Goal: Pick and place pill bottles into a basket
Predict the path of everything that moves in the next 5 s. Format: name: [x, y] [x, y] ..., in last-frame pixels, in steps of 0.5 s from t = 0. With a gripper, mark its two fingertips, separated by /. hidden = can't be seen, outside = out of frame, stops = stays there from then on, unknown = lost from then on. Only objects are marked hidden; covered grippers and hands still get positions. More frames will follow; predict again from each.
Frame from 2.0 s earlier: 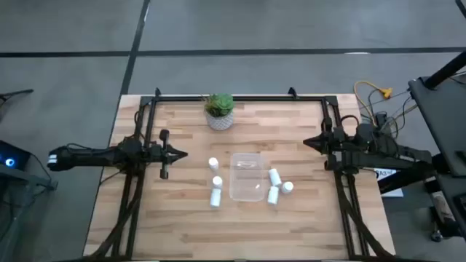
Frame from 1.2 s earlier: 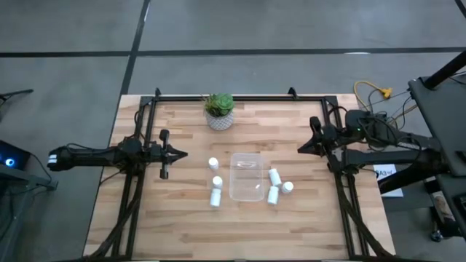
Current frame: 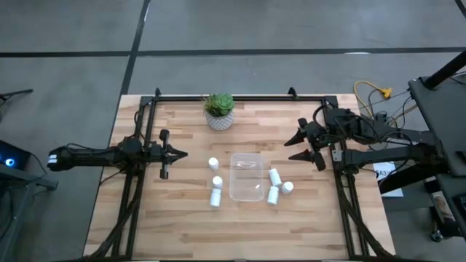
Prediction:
robot's right gripper: [288, 158]/[284, 147] [287, 160]/[283, 148] [289, 168]/[284, 157] [292, 171]/[291, 158] [291, 187]/[291, 174] [289, 182]/[291, 170] [288, 188]/[289, 176] [288, 193]/[289, 182] stops

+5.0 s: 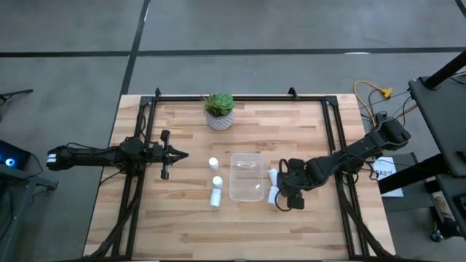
robot's right gripper: [287, 193]/[287, 182] [287, 191]/[288, 185] [284, 182]/[284, 175] [271, 160]/[271, 154] [260, 162]/[259, 156] [254, 166]/[253, 159] [252, 166]/[251, 160] [254, 168]/[253, 162] [254, 168]/[253, 162] [255, 170]/[254, 160] [252, 166]/[251, 156]

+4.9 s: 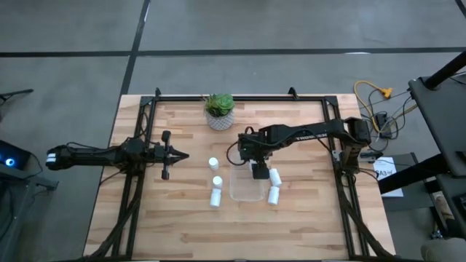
robot's right gripper: [253, 167]/[253, 158] [253, 163]/[252, 154] [260, 170]/[260, 162] [265, 176]/[264, 169] [269, 177]/[270, 170] [273, 172]/[277, 167] [277, 172]/[281, 167] [277, 170]/[281, 165] [275, 167]/[281, 161] [274, 171]/[282, 162] [275, 178]/[284, 171]

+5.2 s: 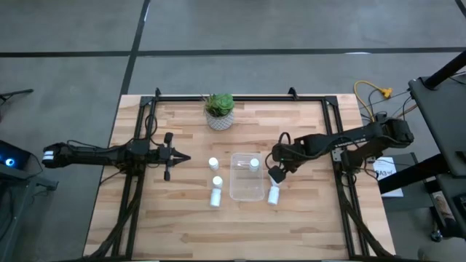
robot's right gripper: [275, 177]/[284, 170] [273, 175]/[282, 169] [276, 169]/[285, 163] [271, 170]/[279, 162] [264, 164]/[270, 153] [263, 159]/[269, 148] [265, 159]/[270, 149] [267, 162]/[272, 151] [267, 158]/[272, 148] [279, 155]/[283, 148] [276, 169]/[277, 164]

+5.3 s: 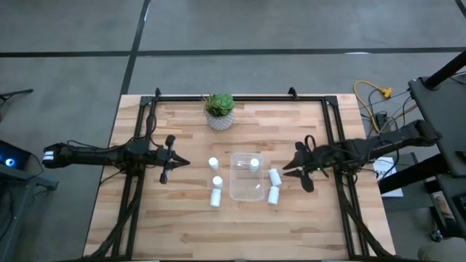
robot's left gripper: [190, 164]/[190, 164] [190, 162]/[190, 162] [191, 161]/[191, 162] [200, 163]/[197, 172] [196, 179]/[195, 186] [198, 183]/[201, 190] [207, 187]/[210, 194] [209, 183]/[209, 191] [210, 176]/[210, 186] [212, 164]/[211, 176] [200, 161]/[199, 172]
robot's right gripper: [283, 174]/[283, 170] [286, 175]/[286, 175] [290, 174]/[290, 174] [290, 174]/[290, 174] [291, 175]/[291, 175] [291, 175]/[291, 175] [291, 175]/[291, 175] [291, 175]/[291, 175] [291, 175]/[291, 175] [291, 174]/[291, 174] [289, 172]/[289, 172]

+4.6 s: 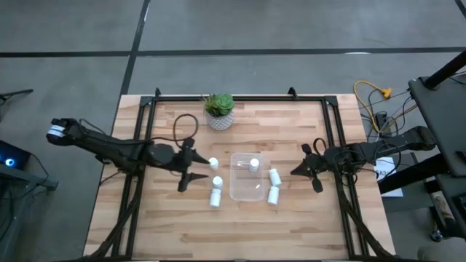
robot's left gripper: [210, 163]/[209, 175] [199, 160]/[198, 171] [196, 160]/[195, 171] [195, 159]/[194, 170] [195, 159]/[194, 170] [196, 160]/[196, 171] stops
robot's right gripper: [290, 174]/[290, 174] [288, 168]/[288, 168] [287, 163]/[287, 163] [284, 161]/[285, 156] [280, 163]/[284, 153] [280, 166]/[283, 155] [281, 168]/[283, 159] [286, 165]/[290, 156] [280, 170]/[286, 161] [278, 175]/[285, 166] [276, 177]/[283, 169]

